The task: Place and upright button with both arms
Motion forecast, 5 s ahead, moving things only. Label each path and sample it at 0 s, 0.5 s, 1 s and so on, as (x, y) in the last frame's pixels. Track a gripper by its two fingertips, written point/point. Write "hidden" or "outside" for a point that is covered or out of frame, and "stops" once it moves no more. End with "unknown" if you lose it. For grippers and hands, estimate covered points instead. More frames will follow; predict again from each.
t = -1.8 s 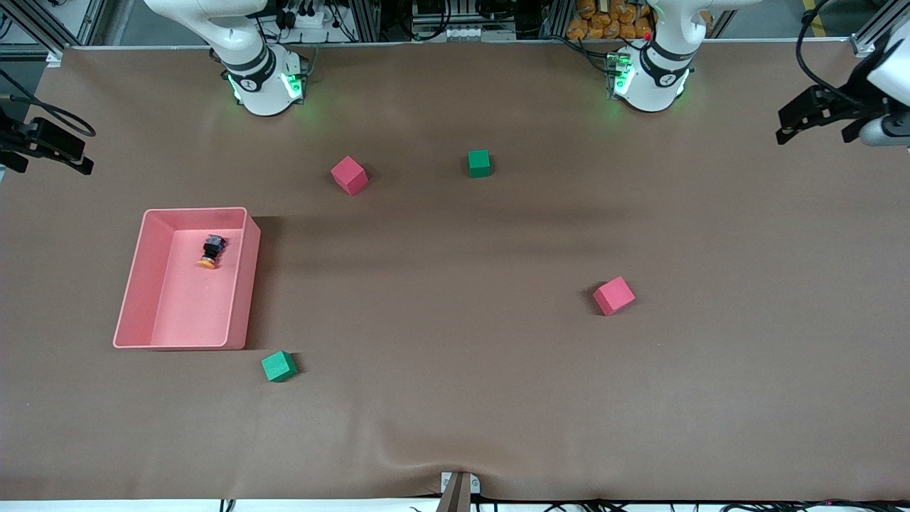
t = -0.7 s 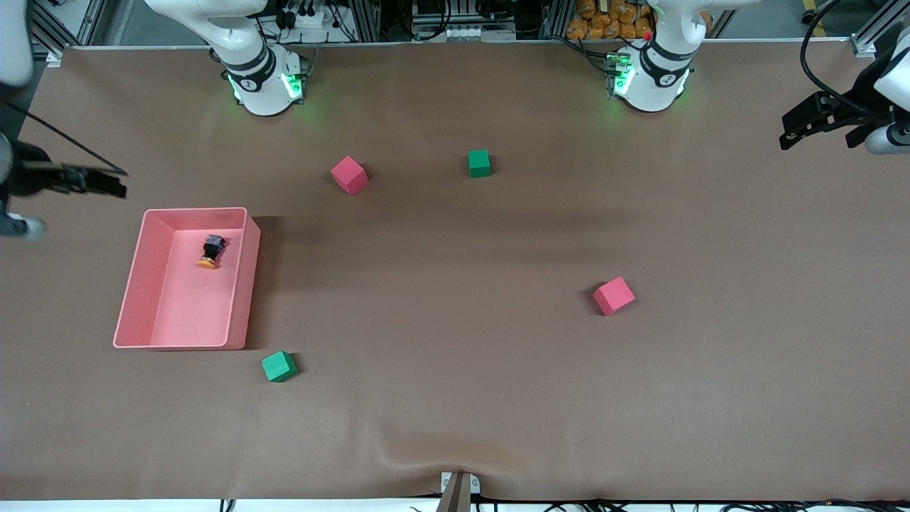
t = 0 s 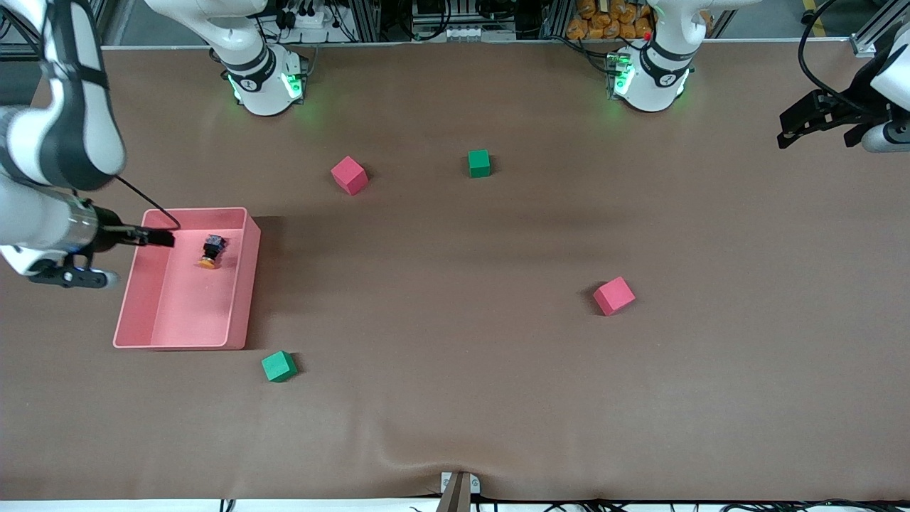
black push button with orange cap: (212, 252) (212, 252) (212, 252) (212, 252) (234, 248) (281, 239) (329, 230) hidden hidden (457, 243) (484, 249)
robot's left gripper: (782, 144)/(844, 141) (777, 146)/(838, 144) (772, 146)/(834, 145) (772, 146)/(834, 145) (773, 146)/(834, 145) (773, 146)/(834, 145) (770, 145)/(832, 144) stops
robot's right gripper: (127, 239)/(171, 243) (169, 242)/(207, 246) (190, 237)/(225, 241) (199, 247)/(227, 253) (202, 252)/(218, 256) (175, 247)/(193, 246) (286, 236)/(307, 225) (385, 240)/(405, 231) (429, 229)/(449, 225) (445, 238)/(466, 235) (491, 241)/(510, 239)

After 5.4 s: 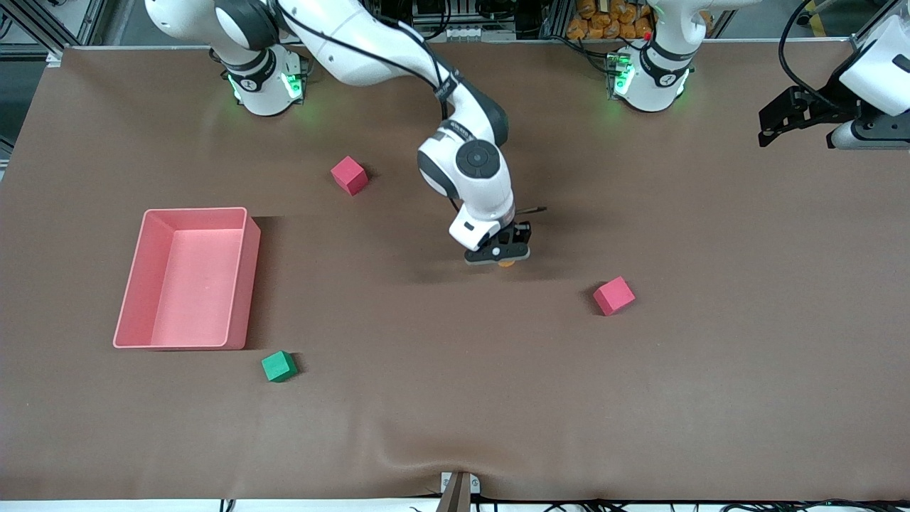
black push button with orange cap: (505, 253) (493, 262) (486, 266) hidden (486, 266) stops
robot's right gripper: (493, 252)/(511, 250) (486, 259)/(502, 259) (471, 267)/(500, 268) (440, 284)/(482, 285) (351, 304)/(397, 300) (250, 293)/(298, 283) (169, 246)/(219, 235) (97, 214)/(151, 204) (66, 169)/(123, 159) (40, 152)/(99, 145) (45, 145)/(103, 144)

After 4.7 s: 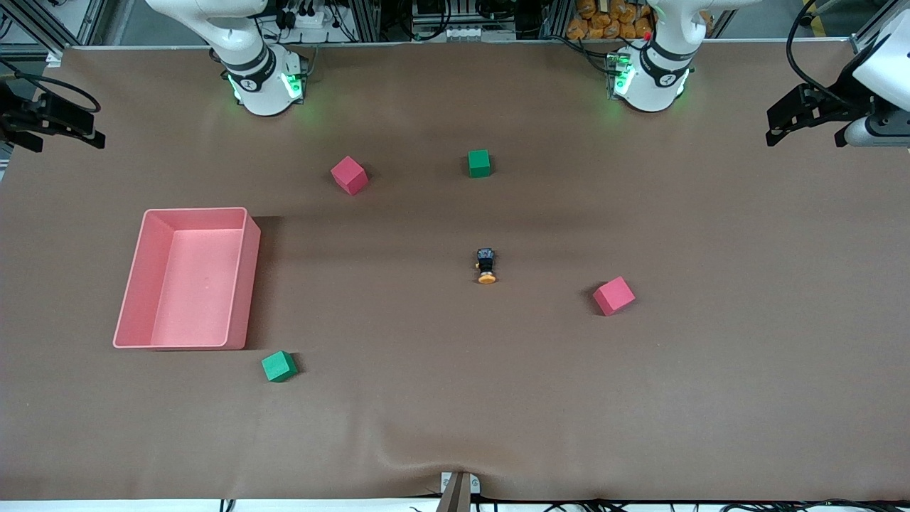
robot's left gripper: (771, 141)/(835, 141) (772, 141)/(836, 141) (776, 140)/(841, 139) (777, 139)/(842, 139) (764, 149)/(827, 150) (656, 206)/(707, 215) (551, 247)/(594, 257) (509, 276)/(547, 287) (483, 277)/(516, 285) (470, 265)/(502, 274) (470, 261)/(496, 268)
robot's right gripper: (44, 146)/(102, 142) (40, 144)/(99, 146) (15, 152)/(77, 156) (14, 153)/(77, 157) (17, 153)/(80, 157) (26, 149)/(88, 153) (12, 153)/(75, 158) (11, 157)/(71, 168) (11, 158)/(71, 169) stops

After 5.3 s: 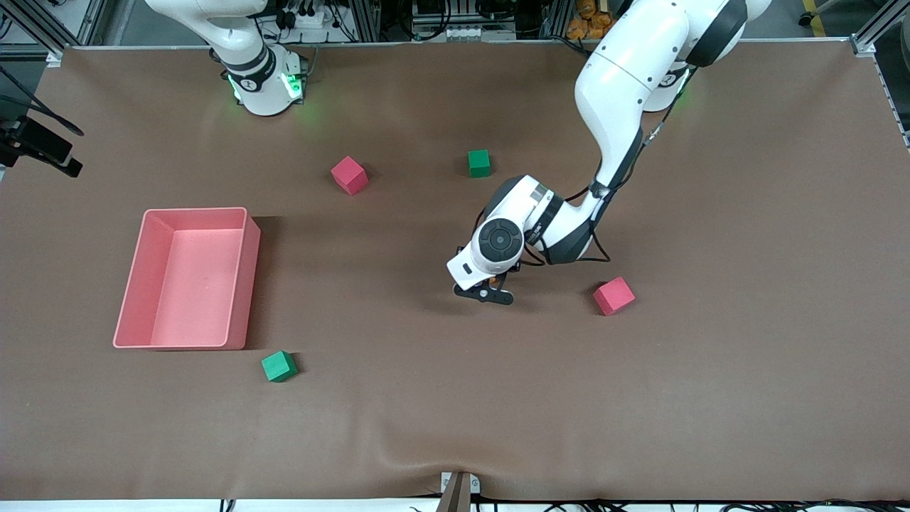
black push button with orange cap: (486, 266) (486, 266) (486, 266) hidden hidden (450, 273) (436, 269) (430, 265) stops
robot's left gripper: (471, 261)/(497, 266) (472, 257)/(496, 260) (477, 258)/(493, 260) (470, 260)/(486, 259) (445, 262)/(461, 258) (439, 271)/(455, 266) (425, 273)/(441, 268) (425, 272)/(441, 268) (429, 275)/(444, 273) (427, 275)/(443, 272) (420, 256)/(449, 248)
robot's right gripper: (17, 161)/(76, 171) (21, 160)/(80, 169) (18, 162)/(82, 166) (15, 158)/(79, 163) (15, 149)/(77, 155) (7, 147)/(70, 153) stops

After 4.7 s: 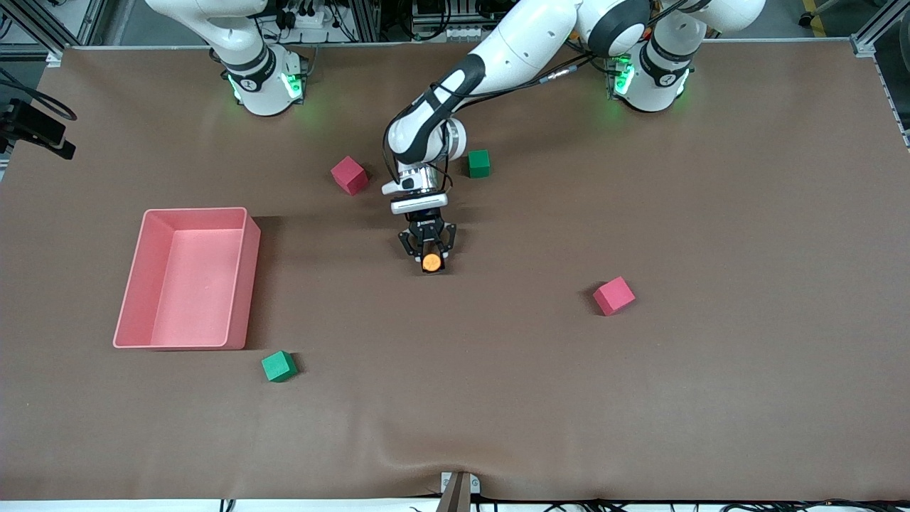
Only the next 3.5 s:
robot's left gripper: (425, 271)/(443, 268) (411, 233)/(446, 221) (404, 181)/(442, 161) (520, 199)/(571, 173) (674, 249)/(723, 219) (756, 228)/(815, 209) (779, 175)/(836, 164) (763, 150)/(821, 143)

